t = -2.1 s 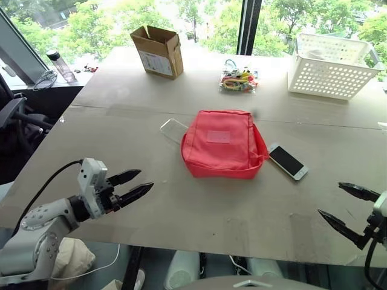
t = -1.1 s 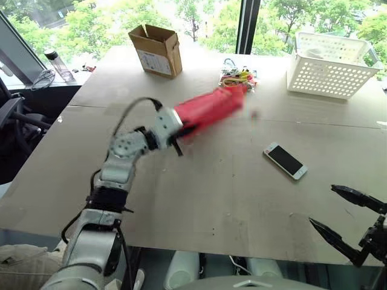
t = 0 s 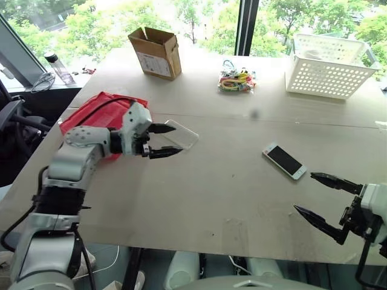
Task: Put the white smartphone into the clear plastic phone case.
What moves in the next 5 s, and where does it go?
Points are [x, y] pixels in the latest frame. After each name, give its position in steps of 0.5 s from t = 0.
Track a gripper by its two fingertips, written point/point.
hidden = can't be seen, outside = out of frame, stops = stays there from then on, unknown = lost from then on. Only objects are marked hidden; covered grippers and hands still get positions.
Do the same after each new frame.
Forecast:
red fabric bag: [105, 125] [106, 124] [106, 123] [107, 123] [103, 125] [104, 124] [108, 122] [112, 119] [113, 119] [111, 121] [109, 122]
clear plastic phone case: [180, 134] [179, 134] [179, 135] [178, 134] [173, 136] [196, 155] [208, 162] [216, 164] [224, 167] stops
left gripper: [176, 128]/[183, 149] [180, 136]/[186, 153] [177, 136]/[183, 153] [173, 130]/[176, 146] [174, 139]/[177, 143] [193, 143]/[201, 153] [190, 150]/[191, 168] [201, 164]/[198, 177] [210, 162]/[209, 169] [218, 159]/[211, 170] [218, 165]/[207, 176]
right gripper: [310, 174]/[293, 205] [311, 176]/[292, 208] [310, 178]/[290, 209] [309, 180]/[290, 210] [306, 181]/[286, 211] [302, 183]/[284, 215] [306, 171]/[291, 204] [310, 150]/[302, 187] [307, 152]/[298, 188] [308, 157]/[297, 194] [309, 161]/[296, 199]

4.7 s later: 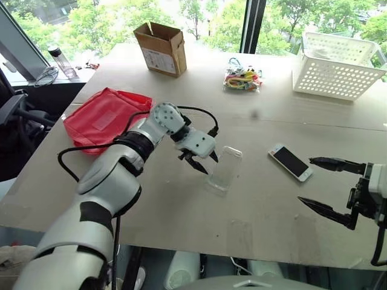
red fabric bag: [109, 121] [108, 122] [107, 122] [109, 122] [106, 124] [108, 124] [111, 124] [104, 126] stops
clear plastic phone case: [225, 168] [224, 168] [213, 168] [219, 166] [222, 165] [222, 165] [223, 165] [219, 166] stops
white smartphone: [290, 162] [289, 161] [289, 161] [289, 162] [287, 161] [288, 161] [288, 162] [256, 151] [238, 160] [227, 164] [222, 163]
left gripper: [218, 162]/[208, 174] [219, 167]/[207, 177] [214, 173]/[210, 179] [228, 174]/[227, 177] [234, 162]/[237, 181] [208, 150]/[215, 177] [192, 156]/[200, 187] [176, 161]/[185, 189] [168, 165]/[178, 192] stops
right gripper: [309, 159]/[298, 197] [308, 163]/[295, 200] [306, 159]/[293, 196] [303, 156]/[290, 193] [300, 154]/[287, 185] [296, 154]/[281, 171] [293, 157]/[281, 169] [257, 144]/[250, 161] [238, 150]/[235, 170] [227, 153]/[227, 175] [223, 152]/[223, 173]

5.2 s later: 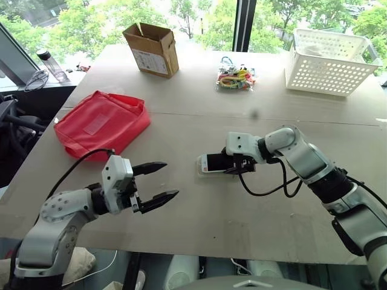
white smartphone: [222, 163] [223, 164] [223, 165] [223, 165] [223, 166] [224, 167] [223, 166] [219, 164] [217, 165] [217, 166] [216, 168]
left gripper: [167, 164]/[179, 191] [168, 164]/[180, 191] [167, 166]/[179, 193] [160, 167]/[173, 194] [159, 166]/[172, 193] [170, 169]/[179, 186] [187, 174]/[188, 176] [196, 168]/[197, 170] [202, 165]/[203, 167] [208, 163]/[209, 165] [206, 167]/[207, 170]
right gripper: [222, 151]/[223, 172] [222, 153]/[223, 174] [220, 151]/[222, 178] [215, 150]/[214, 165] [209, 163]/[209, 166] [227, 156]/[228, 159] [253, 152]/[253, 155] [241, 161]/[241, 164] [238, 153]/[238, 156] [233, 151]/[233, 154] [229, 159]/[229, 162]

